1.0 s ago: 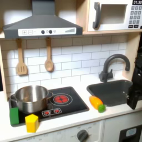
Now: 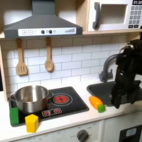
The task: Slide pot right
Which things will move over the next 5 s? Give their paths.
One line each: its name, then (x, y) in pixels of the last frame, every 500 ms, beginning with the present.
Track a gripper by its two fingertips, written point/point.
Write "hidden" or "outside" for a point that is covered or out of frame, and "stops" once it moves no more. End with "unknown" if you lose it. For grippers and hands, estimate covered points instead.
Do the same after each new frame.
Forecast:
gripper: (116, 107)/(128, 102) (102, 102)/(114, 97) (88, 96)/(100, 92) (76, 93)/(88, 88) (65, 90)/(77, 86) (54, 88)/(65, 84) (44, 88)/(56, 83) (35, 87)/(48, 84) (29, 89)/(42, 86) (28, 87)/(40, 85) (27, 91)/(39, 89)

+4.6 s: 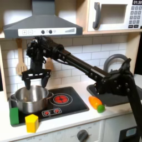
steel pot: (32, 99) (32, 99) (32, 99) (32, 99) (35, 98) (38, 97) (44, 97) (52, 96) (60, 96) (66, 95) (68, 95)
gripper: (28, 87)/(41, 85) (27, 92)/(39, 90) (28, 95)/(40, 93) (28, 99)/(40, 96) (32, 101)/(44, 98) (38, 101)/(49, 98) (44, 98)/(55, 95) (52, 98)/(63, 95) (61, 97)/(72, 94) (65, 97)/(76, 95) (68, 95)/(79, 93)

